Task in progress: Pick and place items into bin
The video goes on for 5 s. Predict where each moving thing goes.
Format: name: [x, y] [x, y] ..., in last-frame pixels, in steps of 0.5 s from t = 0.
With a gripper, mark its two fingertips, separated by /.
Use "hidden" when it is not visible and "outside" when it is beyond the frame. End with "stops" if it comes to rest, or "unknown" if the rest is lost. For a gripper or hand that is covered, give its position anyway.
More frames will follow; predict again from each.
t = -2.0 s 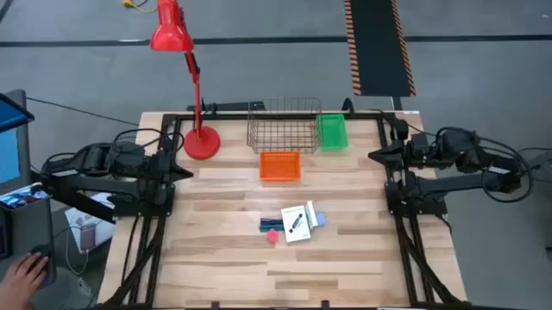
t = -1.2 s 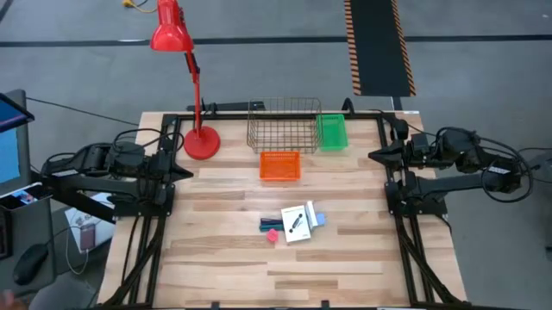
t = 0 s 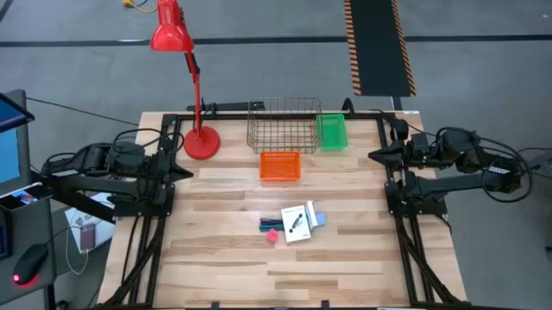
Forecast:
right gripper: [368, 154]/[368, 156] [368, 154]/[368, 156] [368, 154]/[368, 156] [371, 151]/[371, 153] [373, 148]/[373, 150] [381, 138]/[381, 141] [360, 133]/[358, 140] [332, 142]/[329, 156] [323, 156]/[318, 169] [324, 159]/[317, 171] [326, 161]/[316, 171]

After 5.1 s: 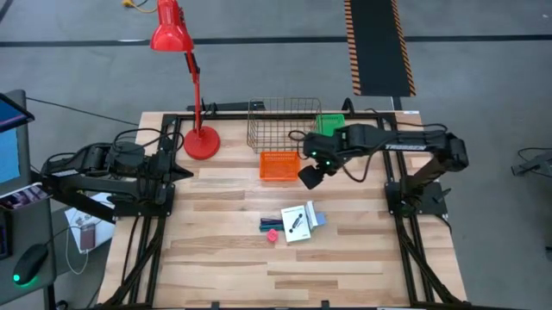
right gripper: [326, 161]/[316, 171] [322, 178]/[310, 185] [319, 193]/[306, 198] [317, 205]/[304, 209] [317, 205]/[304, 209] [317, 207]/[304, 211] [317, 207]/[304, 211] [318, 208]/[304, 213] [318, 214]/[307, 220] [317, 214]/[308, 220] [317, 214]/[311, 218]

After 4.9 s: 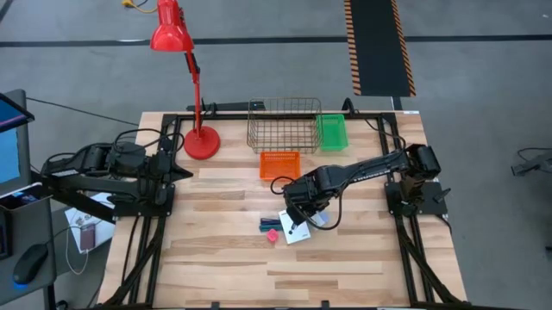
small white labeled box: [315, 216] [316, 215] [318, 193] [305, 146] [291, 124] [283, 128] [272, 136] stops
right gripper: [317, 214]/[310, 219] [317, 213]/[311, 217] [320, 189]/[314, 193] [307, 142]/[302, 147] [297, 114]/[290, 120] [294, 108]/[284, 117] [309, 101]/[298, 110] [330, 161]/[314, 164] [339, 191]/[323, 186] [345, 181]/[329, 174] [336, 177]/[320, 172]

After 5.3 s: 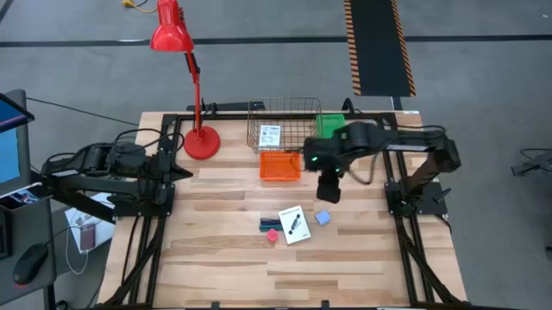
right gripper: [331, 174]/[315, 171] [323, 187]/[307, 186] [318, 199]/[303, 199] [316, 211]/[301, 212] [332, 183]/[316, 183] [348, 156]/[331, 153] [336, 183]/[320, 182] [329, 204]/[316, 206] [331, 205]/[322, 211] [326, 214]/[319, 221] [323, 223]/[317, 229]

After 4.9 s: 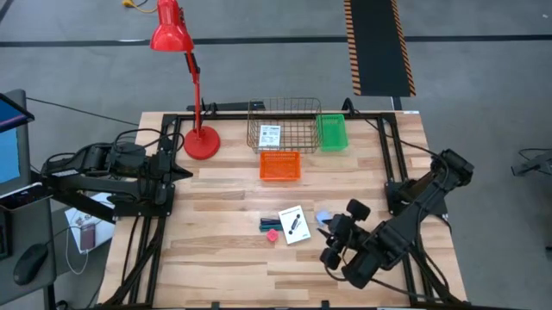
right gripper: [323, 221]/[317, 228] [323, 228]/[317, 235] [322, 250]/[311, 253] [318, 255]/[307, 259] [316, 253]/[305, 257] [314, 251]/[303, 257] [321, 257]/[311, 263] [327, 257]/[323, 265] [331, 241]/[328, 247] [334, 224]/[333, 228] [338, 207]/[337, 209]

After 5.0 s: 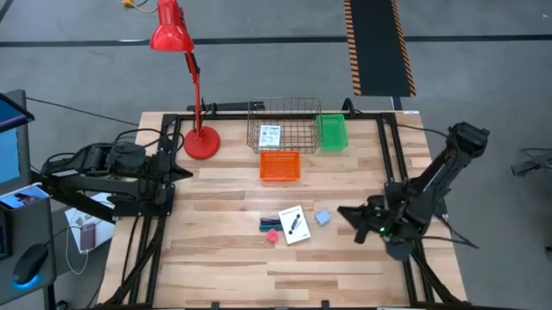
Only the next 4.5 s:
right gripper: [338, 207]/[337, 209] [324, 228]/[323, 230] [317, 239]/[317, 241] [312, 239]/[312, 241] [309, 237]/[309, 239] [307, 235]/[307, 237] stops

